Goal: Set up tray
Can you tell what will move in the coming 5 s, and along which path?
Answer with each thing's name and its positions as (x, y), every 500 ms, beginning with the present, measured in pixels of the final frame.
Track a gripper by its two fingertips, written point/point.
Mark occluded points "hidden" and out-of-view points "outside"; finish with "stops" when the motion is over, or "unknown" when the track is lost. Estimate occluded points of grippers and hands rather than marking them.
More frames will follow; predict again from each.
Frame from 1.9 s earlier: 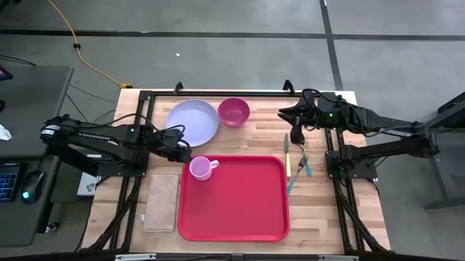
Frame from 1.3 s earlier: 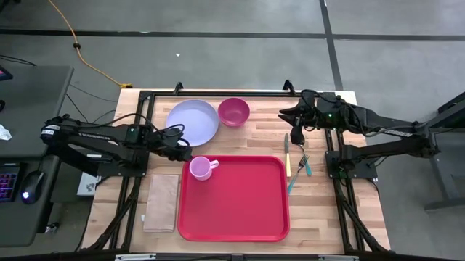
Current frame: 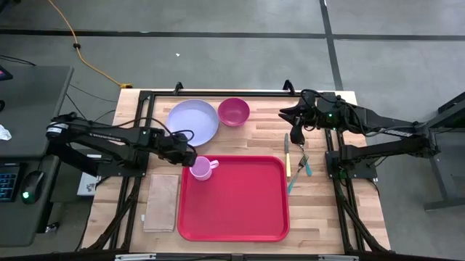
robot's left gripper: (187, 162)/(194, 164) (187, 162)/(195, 164) (185, 161)/(192, 163) (185, 161)/(191, 162) (185, 161)/(190, 162) (184, 162)/(188, 163) (184, 161)/(188, 161) (182, 157)/(186, 157) (185, 146)/(188, 147) (179, 138)/(182, 140) (177, 134)/(180, 135)
robot's right gripper: (278, 114)/(279, 112) (278, 114)/(279, 112) (278, 115)/(279, 113) (279, 114)/(280, 112) (279, 114)/(280, 112) (279, 115)/(280, 112) (279, 115)/(280, 112) (279, 115)/(280, 112) (279, 115)/(280, 112) (284, 116)/(285, 113) (295, 114)/(296, 111)

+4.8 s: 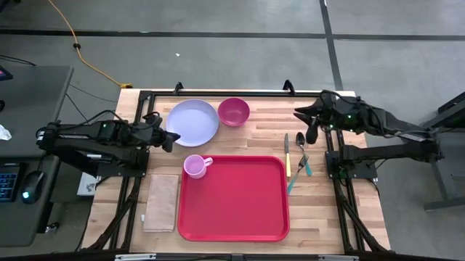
robot's left gripper: (177, 135)/(180, 136) (176, 133)/(179, 135) (174, 128)/(177, 130) (162, 124)/(166, 125) (161, 126)/(165, 127) (159, 127)/(169, 128) (161, 134)/(172, 131) (162, 133)/(173, 128) (162, 134)/(173, 129) (165, 132)/(177, 128) (164, 135)/(176, 131)
robot's right gripper: (293, 114)/(294, 111) (295, 116)/(297, 114) (294, 122)/(295, 120) stops

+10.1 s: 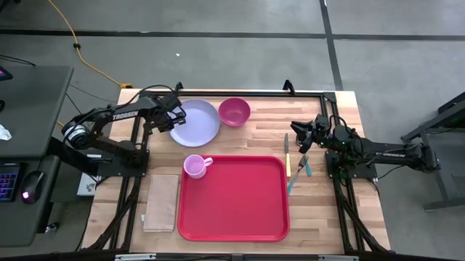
lavender plate: (194, 123) (191, 121) (189, 118) (187, 112) (187, 107) (193, 102) (200, 111) (210, 126) (219, 145) (225, 165) (227, 177)
robot's left gripper: (169, 130)/(169, 130) (168, 129)/(168, 129) (162, 126)/(162, 126) (160, 122)/(160, 122) (165, 121)/(165, 121) (167, 113)/(167, 113) (173, 117)/(173, 117) (182, 130)/(182, 130) (190, 145)/(190, 145) (194, 162)/(194, 162) (196, 172)/(196, 172)
robot's right gripper: (290, 125)/(291, 123) (290, 125)/(291, 123) (290, 125)/(291, 123) (289, 126)/(290, 125) (289, 127)/(290, 125) (288, 129)/(289, 127) (288, 129)/(289, 127) (287, 132)/(288, 129) stops

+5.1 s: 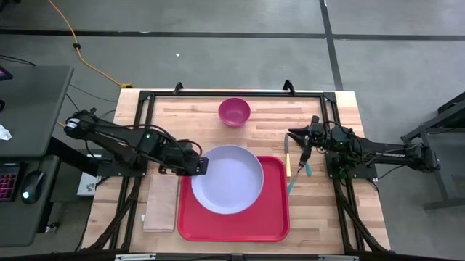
lavender plate: (227, 179) (232, 185) (233, 193) (233, 198) (232, 202) (231, 205) (228, 204) stops
robot's left gripper: (196, 173)/(196, 173) (201, 178)/(201, 178) (202, 187)/(202, 187) (204, 190)/(204, 190) (201, 193)/(201, 193) (203, 198)/(203, 198) (200, 197)/(200, 197) (197, 195)/(197, 195) stops

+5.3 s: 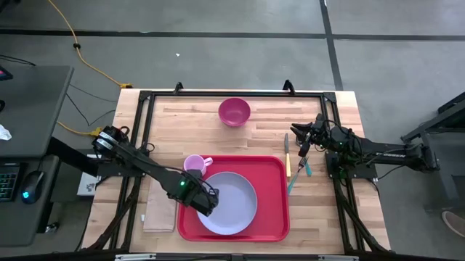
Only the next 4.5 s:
robot's left gripper: (197, 195)/(201, 196) (191, 187)/(194, 188) (186, 173)/(190, 174) (178, 150)/(181, 151) (168, 141)/(171, 142) (174, 145)/(176, 147) (177, 143)/(177, 144) (172, 136)/(173, 137) (169, 134)/(171, 135) (169, 134)/(170, 135)
robot's right gripper: (290, 127)/(291, 125) (290, 128)/(291, 126) (289, 129)/(290, 127) (290, 124)/(291, 122) (289, 123)/(290, 121) (284, 120)/(285, 118) (272, 107)/(273, 106) (261, 101)/(262, 100) (262, 96)/(263, 95) (263, 95)/(264, 94)

